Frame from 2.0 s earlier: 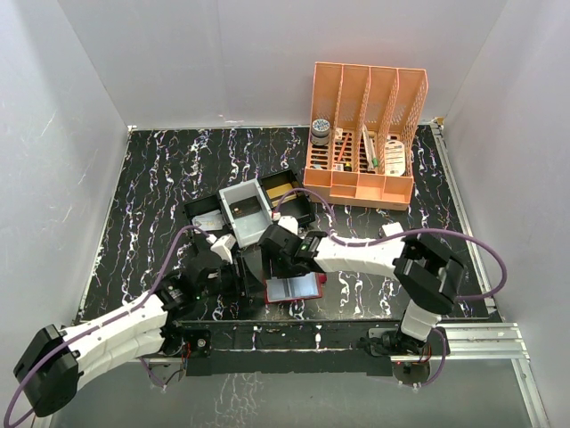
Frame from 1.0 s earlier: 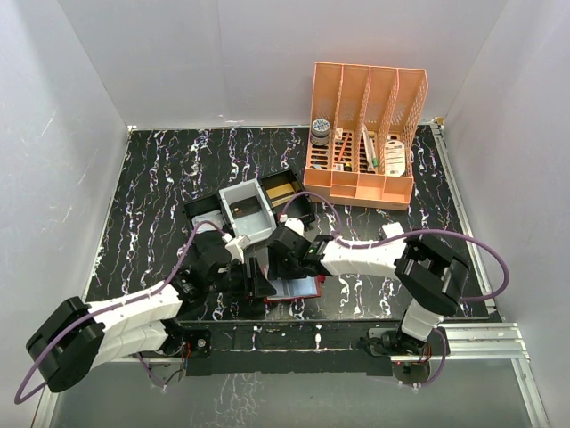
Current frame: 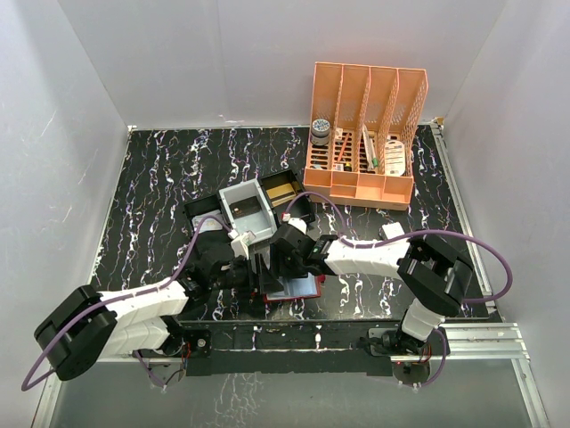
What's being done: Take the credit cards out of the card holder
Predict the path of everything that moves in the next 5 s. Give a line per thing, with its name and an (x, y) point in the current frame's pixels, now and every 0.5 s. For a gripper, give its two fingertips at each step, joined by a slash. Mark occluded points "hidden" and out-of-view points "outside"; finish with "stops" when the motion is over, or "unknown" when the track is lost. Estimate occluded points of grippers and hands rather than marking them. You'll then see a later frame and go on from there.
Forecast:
red card holder: (294, 285) (294, 285) (294, 285) (293, 285) (291, 284) (293, 282) (301, 279) (305, 277) stops
grey card with dark stripe: (281, 287) (281, 287) (281, 287) (280, 286) (278, 285) (280, 283) (287, 280) (292, 278) stops
robot's left gripper: (273, 288)/(283, 287) (275, 287)/(283, 286) (275, 287)/(284, 285) (274, 286)/(284, 282) (273, 285)/(283, 281) (277, 283)/(285, 280) (283, 281)/(290, 278) (300, 274)/(307, 272) (313, 274)/(322, 273) (275, 283)/(287, 281) (285, 268)/(299, 267)
robot's right gripper: (272, 276)/(285, 276) (272, 276)/(285, 276) (272, 275)/(285, 275) (272, 273)/(284, 274) (272, 272)/(282, 272) (273, 271)/(281, 271) (279, 267)/(292, 268) (296, 260)/(313, 264) (314, 260)/(324, 263) (311, 263)/(316, 265) (315, 264)/(320, 266)

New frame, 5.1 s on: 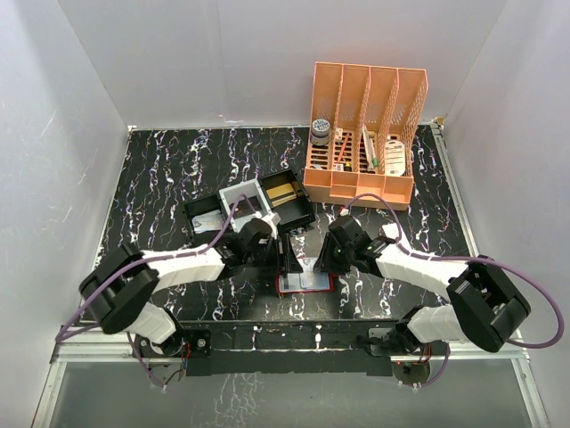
white printed credit card: (311, 274) (310, 274) (309, 274) (307, 274) (306, 274) (304, 275) (302, 276) (299, 276) (300, 276) (298, 276) (293, 276)
robot's left gripper: (289, 271)/(301, 269) (299, 275)/(306, 274) (303, 279)/(304, 279) (302, 279)/(302, 279) (298, 280)/(298, 280) (298, 281)/(298, 281) (295, 282)/(295, 282) (290, 281)/(295, 280) (295, 282)/(298, 281) (299, 283)/(299, 283) (290, 282)/(290, 282)

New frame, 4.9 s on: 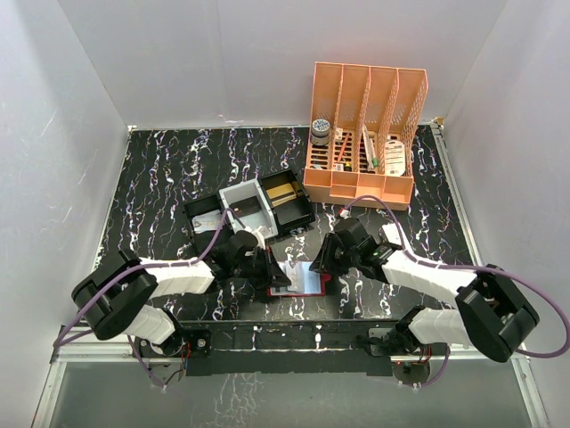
white printed credit card: (293, 276) (292, 276) (289, 275) (278, 268) (264, 249) (267, 250) (274, 252) stops
robot's left gripper: (291, 282)/(291, 282) (291, 282)/(291, 282) (294, 282)/(294, 282) (278, 275)/(278, 275) (264, 257)/(264, 257) (265, 262)/(265, 262) (272, 262)/(272, 262) stops
robot's right gripper: (312, 268)/(315, 269) (303, 274)/(306, 275) (303, 274)/(305, 275) (299, 258)/(313, 262) (305, 246)/(318, 253) (294, 250)/(302, 254) (285, 248)/(287, 250) (279, 250)/(280, 251) (274, 254)/(274, 255) (274, 252)/(274, 252) (277, 250)/(277, 250)

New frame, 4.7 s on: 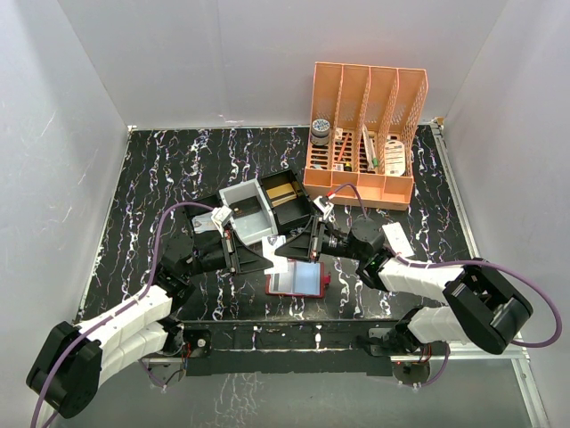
white printed credit card: (275, 254) (276, 255) (275, 252) (267, 228) (239, 209) (211, 216) hidden hidden hidden hidden hidden
robot's left gripper: (272, 264)/(272, 264) (272, 265)/(272, 265) (273, 267)/(273, 266) (240, 236)/(259, 234) (171, 240)/(197, 222) (148, 256)/(172, 234) (143, 256)/(167, 232) stops
robot's right gripper: (276, 250)/(276, 251) (277, 252)/(277, 253) (276, 254)/(276, 254) (278, 228)/(278, 228) (239, 211)/(239, 211) (215, 212)/(215, 212) (207, 209)/(207, 209) (207, 216)/(207, 215) (204, 230)/(208, 220) (205, 229)/(205, 229) (207, 231)/(208, 231)

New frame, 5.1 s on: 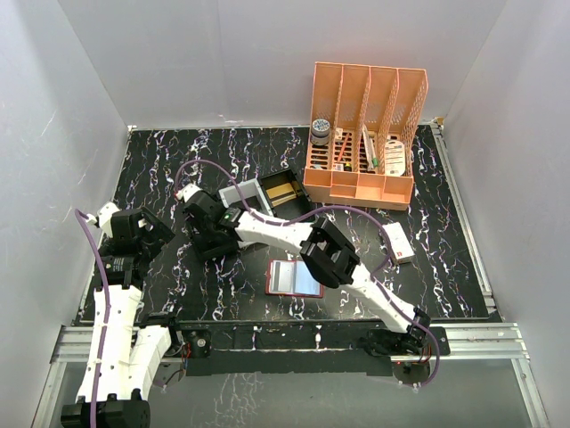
robot's left gripper: (141, 256)/(164, 232) (141, 256)/(165, 232) (141, 255)/(165, 232) (141, 255)/(165, 232) (163, 245)/(186, 224) (226, 238)/(247, 228) (255, 261)/(275, 255) (267, 277)/(282, 274) (273, 280)/(279, 279) (276, 273)/(283, 272) (276, 280)/(280, 279)
robot's right gripper: (206, 231)/(206, 231) (211, 229)/(212, 228) (212, 227)/(215, 225) (201, 216)/(210, 210) (251, 220)/(268, 216) (278, 268)/(287, 269) (286, 268)/(289, 268) (290, 271)/(292, 271) (292, 273)/(294, 273) (293, 267)/(296, 267) (293, 272)/(296, 273)

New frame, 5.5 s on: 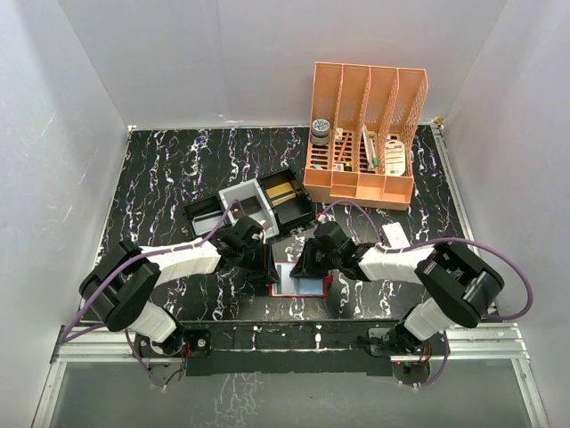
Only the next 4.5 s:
grey card with dark stripe: (286, 279) (287, 282) (288, 283) (289, 284) (283, 283) (281, 284) (282, 284) (286, 285) (291, 286) (297, 288)
robot's left gripper: (275, 281)/(279, 280) (276, 281)/(279, 281) (275, 281)/(279, 281) (274, 281)/(278, 281) (259, 286)/(264, 285) (272, 275)/(278, 275) (274, 281)/(278, 280) stops
robot's right gripper: (292, 274)/(293, 275) (294, 280)/(294, 280) (297, 279)/(297, 279) (298, 282)/(298, 282) (293, 279)/(293, 279) (290, 280)/(290, 280) (290, 278)/(290, 278) (295, 280)/(295, 280) (301, 281)/(301, 281) (306, 282)/(306, 282)

